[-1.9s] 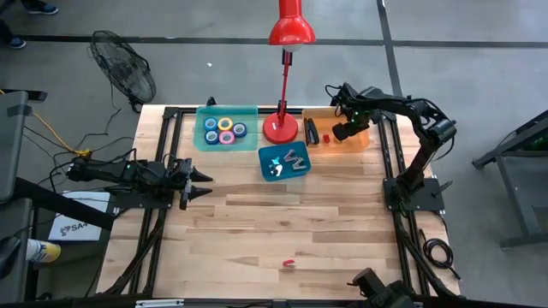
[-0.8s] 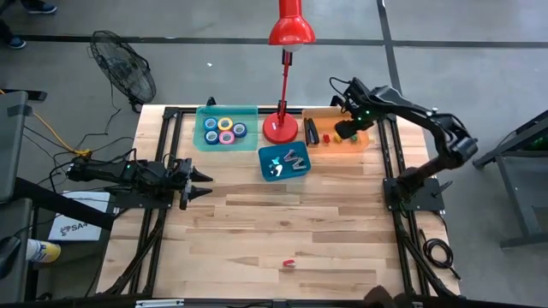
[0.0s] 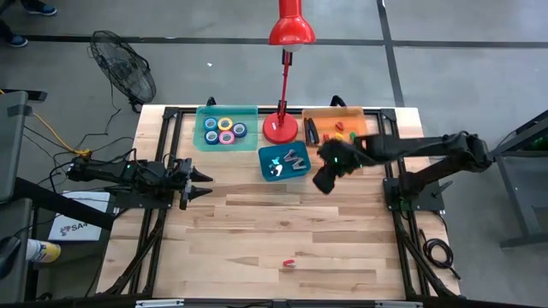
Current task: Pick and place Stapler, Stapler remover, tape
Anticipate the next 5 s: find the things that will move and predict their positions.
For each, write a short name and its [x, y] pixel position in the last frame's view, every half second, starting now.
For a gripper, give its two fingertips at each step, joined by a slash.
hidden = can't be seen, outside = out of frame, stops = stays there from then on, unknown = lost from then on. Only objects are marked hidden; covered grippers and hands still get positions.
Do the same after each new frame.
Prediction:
robot's right gripper: [316, 177]/[320, 171] [295, 223]/[295, 213] [293, 257]/[291, 247] [293, 271]/[288, 255] [291, 271]/[287, 257] [292, 267]/[288, 255] [289, 264]/[287, 256] [288, 254]/[288, 249] [302, 205]/[303, 201] [323, 147]/[325, 144] [333, 128]/[335, 127]

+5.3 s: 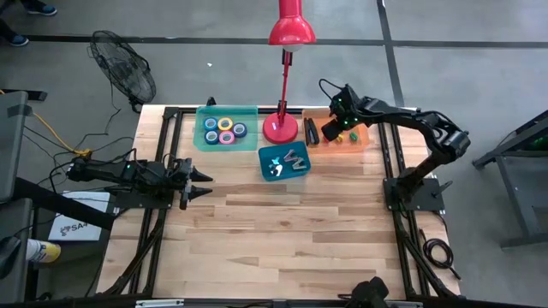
robot's right gripper: [330, 128]/[333, 126] [331, 125]/[334, 123] [330, 127]/[335, 123] [325, 124]/[333, 122] [329, 130]/[335, 125] [331, 145]/[338, 140] [340, 156]/[339, 149] [354, 161]/[350, 153] [353, 171]/[349, 162] [346, 177]/[345, 167] [345, 177]/[345, 166]

